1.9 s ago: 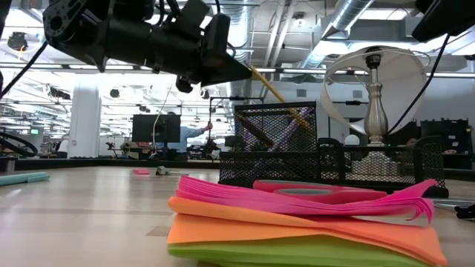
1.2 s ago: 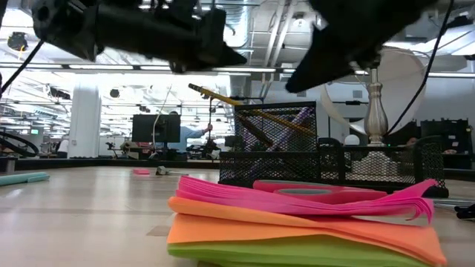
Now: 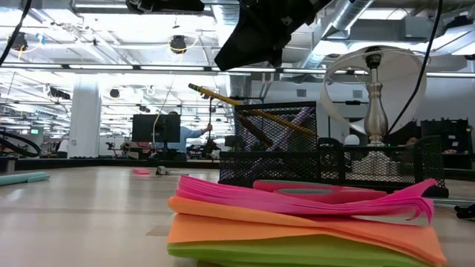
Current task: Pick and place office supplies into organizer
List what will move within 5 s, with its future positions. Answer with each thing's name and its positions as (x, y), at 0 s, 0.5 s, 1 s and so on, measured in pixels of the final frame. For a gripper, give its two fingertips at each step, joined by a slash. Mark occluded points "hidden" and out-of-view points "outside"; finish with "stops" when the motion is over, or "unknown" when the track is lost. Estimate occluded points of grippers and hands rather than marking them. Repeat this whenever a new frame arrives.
yellow pencil: (251, 109) (247, 93) (243, 77) (240, 62) (239, 73) (247, 73) (251, 71) (258, 88) (265, 106) (267, 116) (270, 126)
black mesh desk organizer: (327, 154) (327, 153) (327, 153) (327, 153) (318, 153) (313, 153) (308, 154) stops
robot's left gripper: (204, 7)/(204, 7) (203, 9)/(203, 9) (202, 18)/(202, 18) (201, 16)/(201, 16) (189, 8)/(189, 8) (185, 5)/(185, 5) (185, 5)/(185, 5) (185, 5)/(185, 5) (185, 5)/(185, 5) (185, 5)/(185, 5) (171, 6)/(171, 6)
robot's right gripper: (219, 62)/(221, 66) (207, 90)/(210, 93) (206, 100)/(209, 102) (195, 40)/(196, 41) (207, 43)/(208, 44) (223, 62)/(224, 63) (227, 49)/(228, 50) (232, 41)/(233, 41) (231, 77)/(234, 77) (233, 87)/(237, 87) (297, 9)/(297, 13)

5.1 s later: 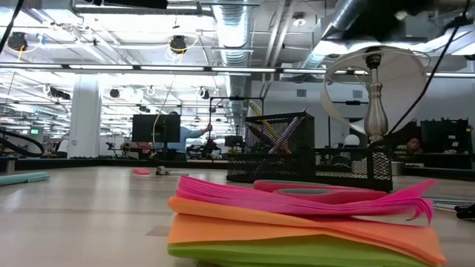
robot's left gripper: (168, 5)/(168, 5) (172, 9)/(172, 9) (175, 12)/(175, 12) (175, 12)/(175, 12) (175, 12)/(175, 12) (175, 12)/(175, 12) (175, 12)/(175, 12) (175, 12)/(175, 12) (174, 15)/(174, 15) (178, 21)/(178, 21) (186, 22)/(186, 22)
robot's right gripper: (341, 37)/(339, 42) outside outside outside outside outside outside outside outside (420, 118)/(419, 118) outside

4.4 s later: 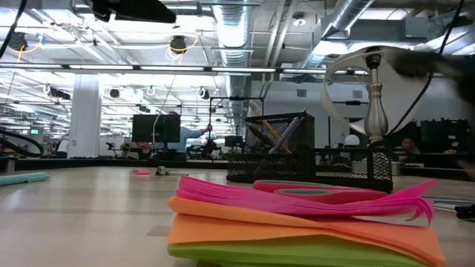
orange pencil: hidden (278, 37) (267, 58) (265, 104) (268, 126) (267, 127) stops
teal pen: (16, 179) (16, 179) (16, 179) (16, 179) (16, 179) (16, 179) (16, 179) (31, 181) (42, 181) stops
robot's left gripper: (176, 19)/(176, 19) (187, 21)/(187, 21) (187, 24)/(187, 24) (186, 26)/(186, 26) (183, 35)/(183, 35) (116, 125)/(115, 123) (33, 156)/(36, 155) (37, 180)/(42, 178) (72, 174)/(76, 174) (94, 174)/(100, 172) (90, 178)/(97, 176)
robot's right gripper: outside outside outside (255, 67)/(255, 67) (240, 66)/(243, 67) (227, 21)/(230, 26) (232, 9)/(233, 15) (234, 13)/(236, 20) (234, 13)/(236, 20) (234, 14)/(236, 20) (237, 19)/(239, 25)

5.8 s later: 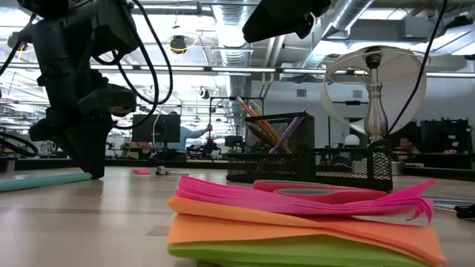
teal pen: (43, 181) (45, 182) (46, 182) (46, 182) (47, 182) (47, 182) (47, 182) (47, 182) (43, 181) (60, 171) (143, 127)
robot's left gripper: (90, 182)/(92, 181) (105, 178)/(106, 177) (135, 164)/(135, 164) (113, 175)/(120, 171) (96, 180)/(103, 178) (93, 180)/(100, 177) (96, 181)/(103, 178) (90, 186)/(97, 185) (87, 185)/(93, 185) (111, 180)/(111, 180) (210, 93)/(210, 93)
robot's right gripper: (247, 33)/(248, 38) (248, 35)/(249, 40) (249, 37)/(250, 41) (250, 37)/(250, 42) (250, 37)/(250, 42) (250, 37)/(250, 42) (250, 37)/(250, 42) (247, 42)/(248, 46) (254, 49)/(254, 53) (255, 51)/(256, 54) (359, 89)/(356, 93)

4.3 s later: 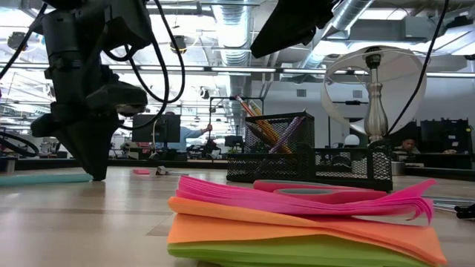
teal pen: (39, 179) (93, 159) (219, 77) (279, 53) (282, 119) (278, 127) stops
red-handled scissors: (353, 196) (353, 196) (353, 196) (353, 196) (353, 196) (353, 196) (353, 196) (353, 196) (346, 197) (321, 177) (247, 89)
black binder clip: (465, 212) (465, 212) (465, 212) (465, 212) (465, 212) (465, 212) (465, 212) (465, 212) (466, 212) (468, 215) (469, 221)
robot's left gripper: (91, 185)/(92, 185) (169, 134)/(169, 134) (250, 45)/(250, 45) (301, 7)/(301, 7) (306, 83)/(306, 83) (297, 84)/(305, 84) (284, 60)/(291, 54) (268, 155)/(274, 154) (262, 189)/(267, 190) (248, 202)/(249, 203) (225, 44)/(224, 44)
robot's right gripper: (255, 51)/(256, 54) (294, 71)/(294, 75) outside/(466, 113) outside outside outside outside outside outside stops

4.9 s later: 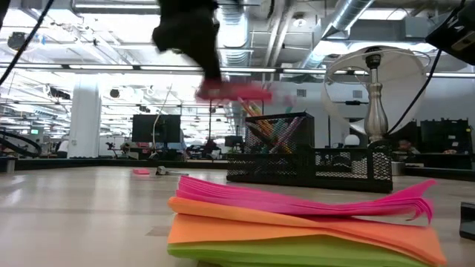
teal pen: (278, 127) (278, 127) (278, 127) (278, 129) (280, 133) (280, 133) (280, 133) (282, 135) stops
red-handled scissors: (247, 93) (245, 72) (245, 66) (251, 92) (258, 115) (255, 92) (257, 114) (262, 122) stops
robot's left gripper: (219, 80)/(219, 80) (234, 4)/(234, 5) (235, 25)/(235, 26) (251, 57)/(251, 58) (263, 66)/(256, 73) (257, 36)/(249, 51) (264, 64)/(255, 78) (238, 23)/(232, 40) (153, 72)/(153, 83) (159, 94)/(155, 92) (143, 140)/(143, 138)
robot's right gripper: outside outside outside outside outside outside outside outside outside outside outside/(460, 80)

